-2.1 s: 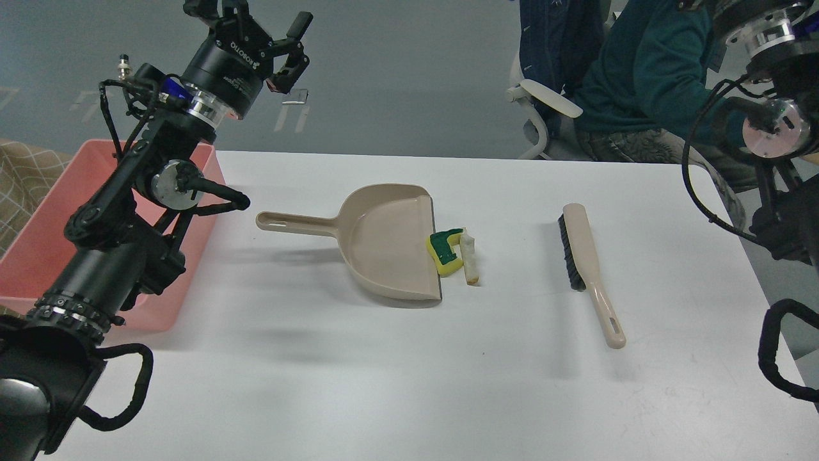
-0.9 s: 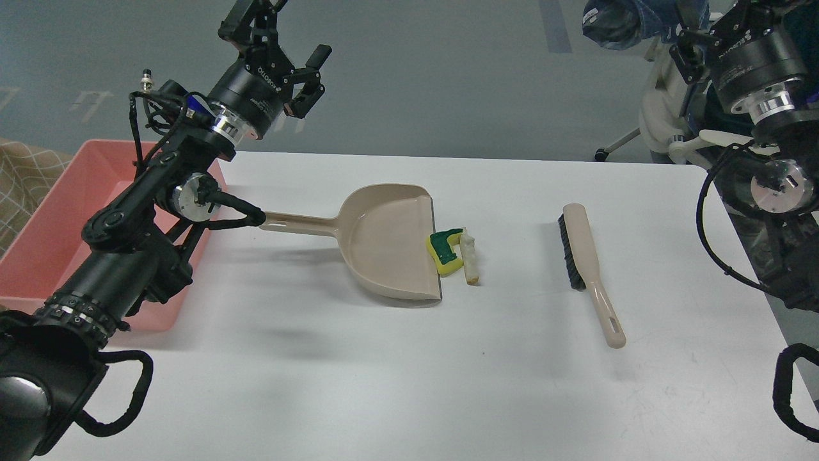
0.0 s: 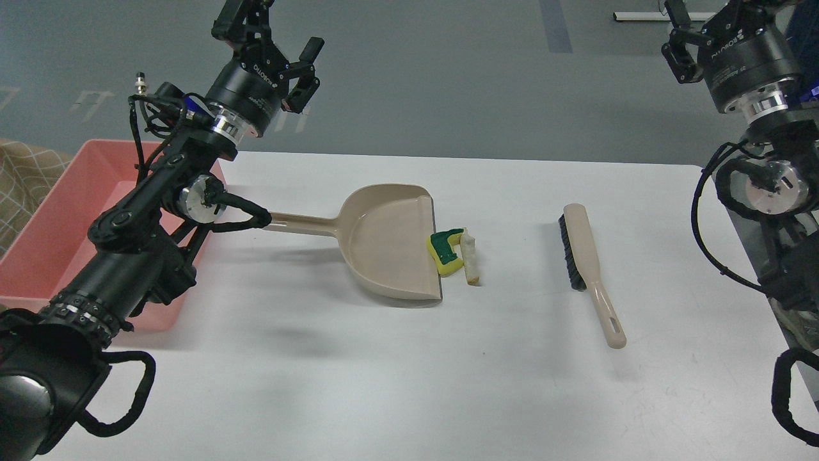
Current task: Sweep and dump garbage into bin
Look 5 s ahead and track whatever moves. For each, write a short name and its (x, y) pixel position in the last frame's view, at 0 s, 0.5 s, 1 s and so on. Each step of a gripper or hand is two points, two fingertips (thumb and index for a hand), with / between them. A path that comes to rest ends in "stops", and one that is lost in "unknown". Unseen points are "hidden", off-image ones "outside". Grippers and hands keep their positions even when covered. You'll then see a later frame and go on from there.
robot's left gripper: outside/(312, 39) outside/(325, 46) (255, 44)/(271, 95) (287, 191)/(282, 222) (279, 219)/(267, 248) (286, 198)/(273, 229) (294, 198)/(282, 229) (295, 202)/(284, 229) (291, 208)/(285, 224) (289, 220)/(289, 220) (289, 205)/(289, 205)
robot's right gripper: outside outside/(673, 5) outside/(674, 13) outside/(672, 21) outside/(670, 33) outside/(670, 34) outside/(671, 33) outside/(671, 33) outside/(671, 33) outside/(674, 29) (681, 29)/(666, 82)

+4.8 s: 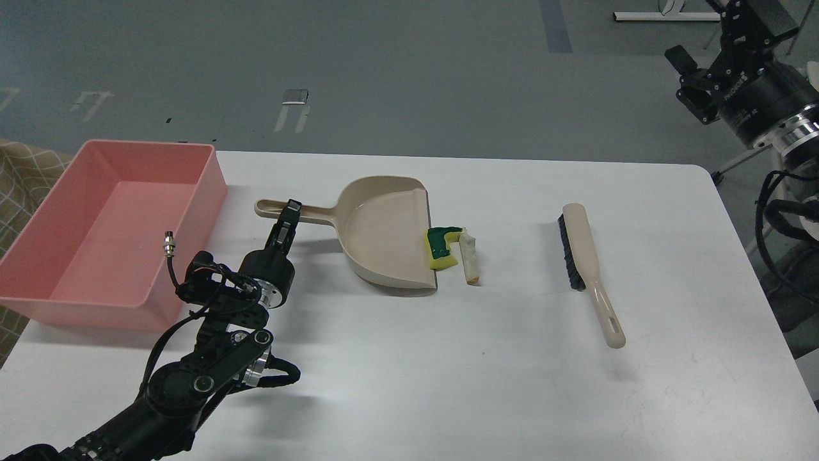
beige dustpan: (372, 229) (374, 225) (371, 222) (373, 218) (375, 214) (376, 213) (376, 213) (376, 213) (377, 216) (381, 221) (380, 223)
beige hand brush with black bristles: (586, 266) (586, 266) (586, 266) (586, 266) (586, 266) (586, 266) (586, 266) (582, 266) (562, 261) (534, 260) (482, 265)
robot's left gripper: (288, 209)/(288, 209) (290, 200)/(290, 200) (288, 193)/(288, 193) (292, 187)/(292, 187) (293, 184)/(293, 184) (294, 181)/(294, 181) (293, 182)/(293, 182) (293, 182)/(293, 182) (293, 181)/(293, 181) (301, 189)/(301, 189) (299, 187)/(299, 187)
robot's right gripper: outside/(671, 48) (676, 118)/(688, 156) (651, 218)/(684, 237) (618, 275)/(656, 282) (592, 295)/(621, 298) (582, 305)/(608, 306) (586, 311)/(605, 311) (598, 309)/(601, 310) (593, 299)/(593, 299) (550, 304)/(550, 304) (501, 309)/(501, 309)

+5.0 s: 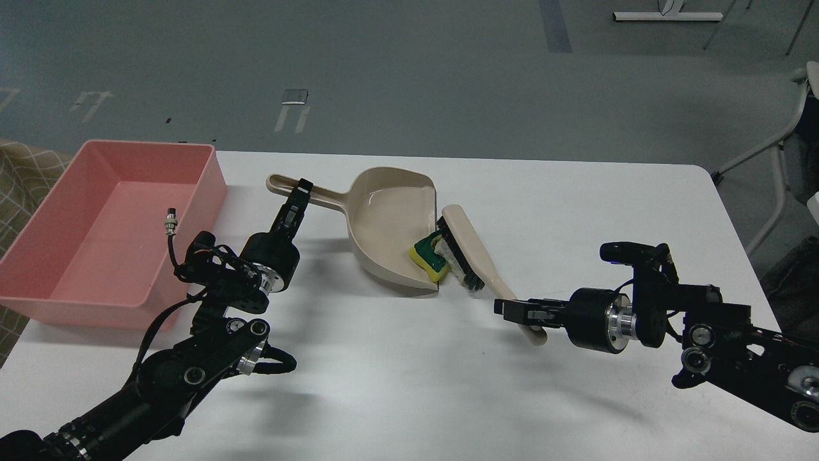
beige dustpan: (380, 223) (383, 227) (386, 230) (393, 227) (412, 197) (324, 145) (235, 93) (144, 123) (83, 155) (43, 141) (14, 54)
beige hand brush with black bristles: (481, 265) (436, 247) (452, 200) (558, 145) (622, 179) (607, 188) (592, 197) (584, 205) (576, 209) stops
yellow and green sponge: (431, 256) (404, 254) (406, 254) (412, 248) (431, 218) (328, 168) (225, 118) (132, 144) (71, 175) (81, 214) (136, 257)
triangular bread slice: (454, 260) (426, 254) (430, 252) (436, 246) (455, 213) (356, 163) (255, 113) (161, 142) (104, 177) (133, 210) (165, 235)
bystander's hand: outside outside outside outside outside outside (815, 187)/(802, 201) (807, 121)/(792, 128) (804, 96)/(791, 99) (793, 80)/(782, 83) (774, 67)/(763, 72)
robot's left gripper: (299, 188)/(299, 188) (301, 194)/(301, 194) (305, 197)/(305, 197) (307, 203)/(307, 203) (319, 185)/(319, 185) (266, 123)/(266, 123) (96, 78)/(96, 78) outside outside outside outside
robot's right gripper: (501, 309)/(501, 309) (457, 291)/(457, 291) (475, 242)/(475, 242) (564, 195)/(564, 195) (628, 221)/(628, 221) (619, 235)/(619, 235) (596, 240)/(596, 240) (589, 246)/(589, 246) (581, 251)/(581, 251) stops

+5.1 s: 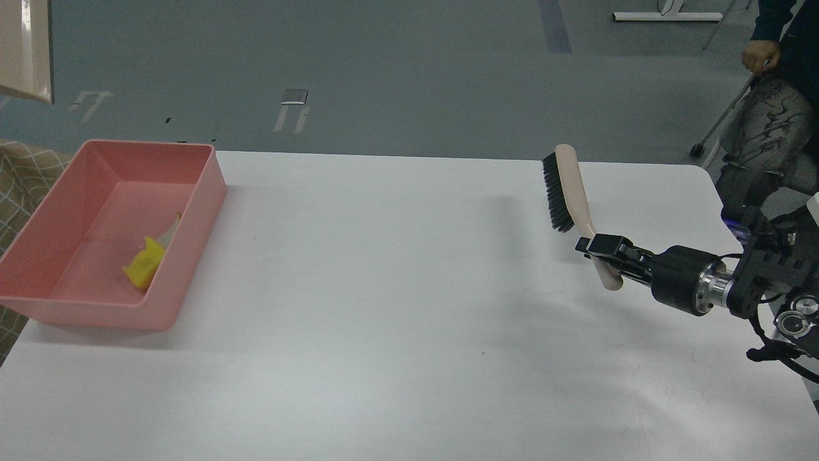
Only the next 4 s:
beige dustpan: (10, 41) (220, 49) (371, 157) (378, 210) (380, 233) stops
beige hand brush with black bristles: (576, 207) (580, 205) (582, 207) (581, 208) (580, 210) (584, 225) (590, 246) (588, 255) (591, 260)
bystander's hand: (772, 65)/(760, 70) (796, 88)/(784, 93) (804, 104)/(793, 111) (802, 105)/(791, 113) (800, 107)/(789, 115) (796, 104)/(785, 111) (750, 90)/(738, 95) (715, 74)/(704, 80) (697, 61)/(687, 68)
robot's left gripper: outside outside (276, 131)/(276, 131) (283, 199)/(283, 199) (293, 195)/(284, 230) (315, 218)/(304, 253) (306, 223)/(296, 257) (306, 211)/(299, 248) (279, 183)/(282, 224)
robot's right gripper: (583, 249)/(583, 249) (588, 245)/(588, 245) (590, 249)/(590, 249) (589, 250)/(589, 250) (588, 250)/(588, 250) (595, 262)/(595, 262) (603, 287)/(607, 288) (596, 285)/(633, 296) (658, 219)/(696, 240)

